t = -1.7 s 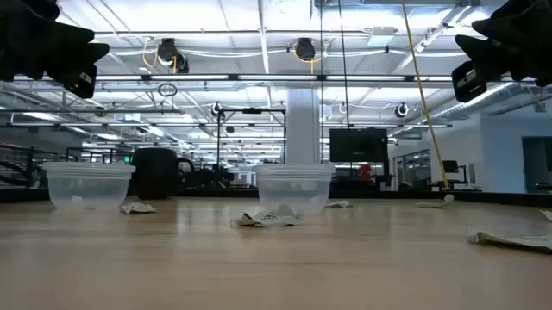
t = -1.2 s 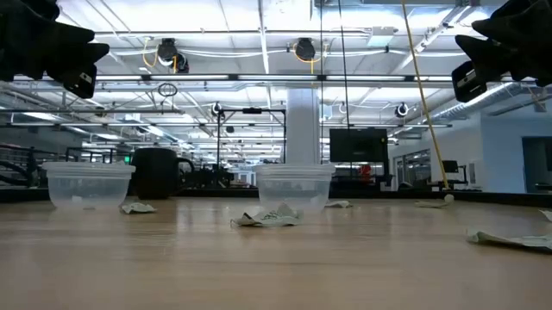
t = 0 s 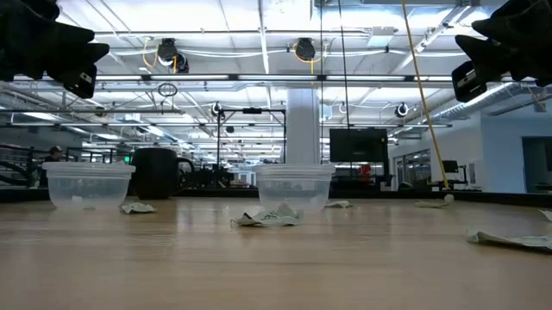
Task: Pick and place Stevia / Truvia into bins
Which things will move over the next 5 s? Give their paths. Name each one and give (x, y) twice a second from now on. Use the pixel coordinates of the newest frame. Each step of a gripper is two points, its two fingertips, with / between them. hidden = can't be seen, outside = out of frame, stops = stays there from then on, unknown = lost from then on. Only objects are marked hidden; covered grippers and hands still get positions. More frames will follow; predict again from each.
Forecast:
crumpled dollar bill: (435, 202) (435, 202) (435, 202) (435, 202) (435, 202) (435, 202) (435, 202) (434, 202) (373, 148) (337, 152) (311, 175)
robot's left gripper: (106, 47)/(92, 35) (106, 47)/(92, 35) (106, 47)/(92, 35) (111, 36)/(100, 19) (127, 60)/(124, 51) (130, 63)/(128, 54) (131, 65)/(130, 57) (131, 65)/(130, 57) (131, 65)/(130, 57) (130, 70)/(131, 63) (130, 71)/(131, 63)
robot's right gripper: (472, 44)/(459, 55) (472, 41)/(459, 52) (459, 12)/(448, 23) (459, 18)/(448, 28) (423, 59)/(418, 65) (436, 155)/(433, 153) (454, 182)/(452, 177) (455, 203)/(453, 198) (387, 151)/(387, 151) (310, 114)/(310, 114) (300, 170)/(300, 170)

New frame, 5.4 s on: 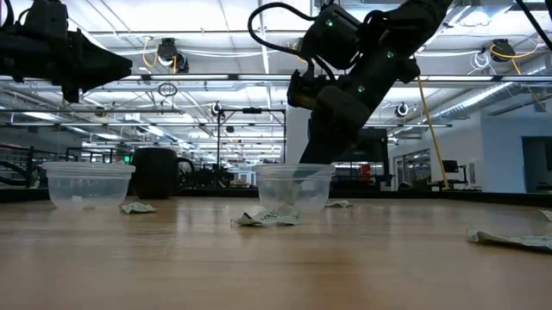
crumpled dollar bill: (138, 208) (138, 208) (138, 208) (138, 208) (138, 208) (139, 207) (142, 207) (142, 206) (125, 167) (101, 132) (93, 173)
robot's left gripper: (130, 71)/(131, 63) (130, 71)/(131, 63) (133, 65)/(132, 55) (175, 43)/(175, 38) (154, 151)/(148, 150) (130, 205)/(123, 209) (135, 207)/(129, 213) (127, 220)/(127, 220) (154, 151)/(154, 151) (99, 116)/(99, 116) (86, 178)/(86, 178)
robot's right gripper: (302, 179)/(302, 179) (300, 166)/(301, 167) (309, 69)/(308, 74) (316, 36)/(315, 41) (324, 71)/(322, 72) (323, 74)/(323, 74) stops

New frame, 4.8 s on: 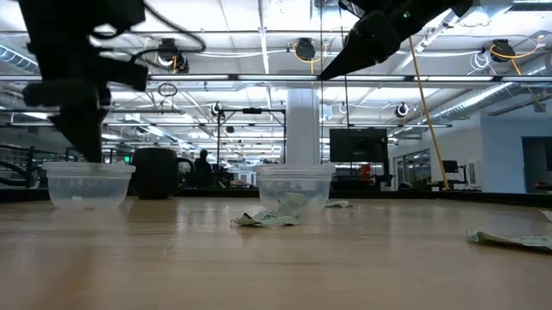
crumpled dollar bill: (95, 165) (90, 183) (85, 198) (88, 201) stops
crumpled dollar bill: (337, 204) (337, 204) (337, 204) (337, 204) (337, 204) (335, 204) (333, 204) (333, 203) (326, 189) (307, 153) (298, 163)
robot's left gripper: (96, 166)/(96, 166) (98, 178)/(98, 179) (100, 177)/(100, 181) (127, 141)/(127, 141) (153, 115)/(155, 115) (160, 113)/(161, 113) (161, 112)/(162, 113) (161, 112)/(163, 113) (161, 112)/(162, 113) (167, 109)/(169, 110) (185, 103)/(187, 102)
robot's right gripper: (324, 76)/(324, 76) (324, 76)/(324, 76) (344, 101)/(344, 101) (346, 151)/(344, 147) (332, 178)/(328, 175) (330, 195)/(326, 192) (324, 192)/(321, 190) (322, 190)/(321, 190) (316, 165)/(316, 165) (308, 107)/(308, 107) (300, 149)/(300, 149)

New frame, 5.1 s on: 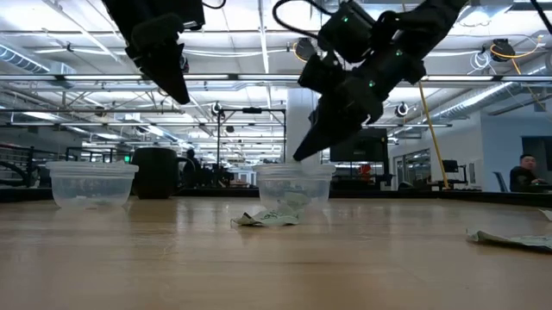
crumpled dollar bill: (298, 171) (287, 191) (282, 196) stops
crumpled dollar bill: hidden hidden hidden hidden hidden hidden hidden hidden (47, 154) (94, 152) (92, 189)
robot's left gripper: (185, 102)/(187, 102) (186, 102)/(189, 102) (183, 104)/(184, 103) (112, 98)/(101, 83) outside outside outside outside (75, 134)/(75, 134) (107, 156)/(107, 157) (106, 174)/(107, 175)
robot's right gripper: (300, 158)/(300, 158) (294, 173)/(294, 173) (285, 145)/(284, 148) (297, 102)/(295, 106) (295, 99)/(292, 101) (273, 67)/(271, 68) (267, 64)/(267, 64) stops

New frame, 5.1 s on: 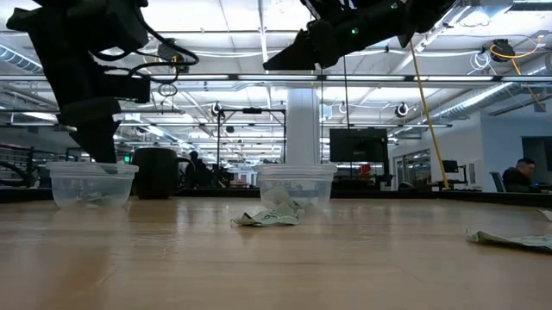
crumpled dollar bill: (549, 215) (549, 215) (549, 215) (549, 215) (550, 216) (539, 216) (512, 216) (496, 215) stops
robot's left gripper: (112, 173)/(113, 174) (123, 169)/(124, 171) (174, 123)/(175, 122) (183, 116)/(184, 116) (184, 116)/(184, 116) (184, 116)/(185, 116) stops
robot's right gripper: (268, 67)/(268, 66) (323, 70)/(318, 71) (446, 146)/(444, 148) (530, 200)/(533, 202) (549, 201)/outside (547, 203)/(548, 203) (475, 184)/(475, 184) (397, 141)/(396, 141) (450, 174)/(449, 175) (459, 176)/(457, 177) (475, 197)/(472, 200)

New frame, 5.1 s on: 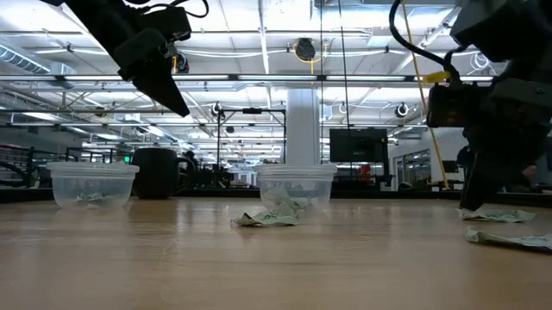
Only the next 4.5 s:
crumpled dollar bill: (496, 215) (495, 215) (472, 201) (355, 116) (301, 149) (299, 170) (298, 190) stops
robot's left gripper: (187, 114)/(188, 114) (187, 114)/(188, 113) (187, 113)/(188, 113) (188, 112)/(190, 112) (197, 109)/(199, 109) (198, 108)/(201, 108) (210, 91)/(210, 85) (234, 117)/(231, 111) (261, 167)/(260, 162) (262, 177)/(258, 170)
robot's right gripper: (471, 200)/(468, 204) (476, 211)/(472, 215) (462, 199)/(461, 199) (357, 94)/(357, 94) (300, 136)/(300, 136) (300, 156)/(300, 156) (297, 96)/(298, 97) (319, 46)/(318, 48) (316, 11)/(315, 11) outside

